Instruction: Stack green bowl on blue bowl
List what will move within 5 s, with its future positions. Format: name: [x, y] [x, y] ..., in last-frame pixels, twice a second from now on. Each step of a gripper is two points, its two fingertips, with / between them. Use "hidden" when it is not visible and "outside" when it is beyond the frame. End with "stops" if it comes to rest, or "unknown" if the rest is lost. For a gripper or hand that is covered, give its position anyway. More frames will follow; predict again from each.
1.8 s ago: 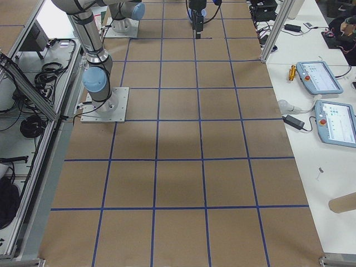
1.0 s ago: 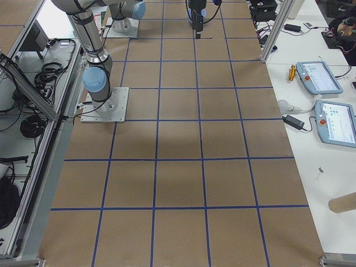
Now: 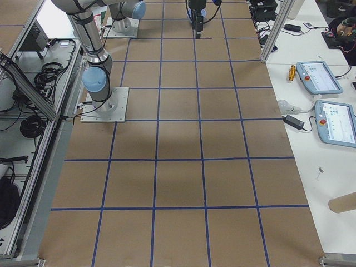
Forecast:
robot's left gripper: outside outside outside outside outside outside outside outside outside outside [189, 1]/[189, 1]

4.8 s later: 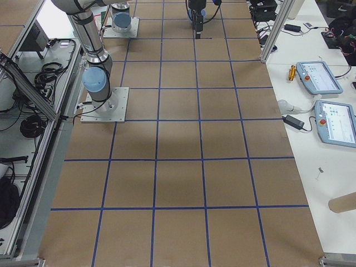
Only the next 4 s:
green bowl: hidden [200, 1] [200, 4] [198, 8] [197, 12] stops
robot's left gripper: outside [189, 4]/[188, 4] [186, 8]/[185, 8] [185, 11]/[185, 11] [187, 10]/[183, 13] [191, 2]/[183, 7] outside outside outside

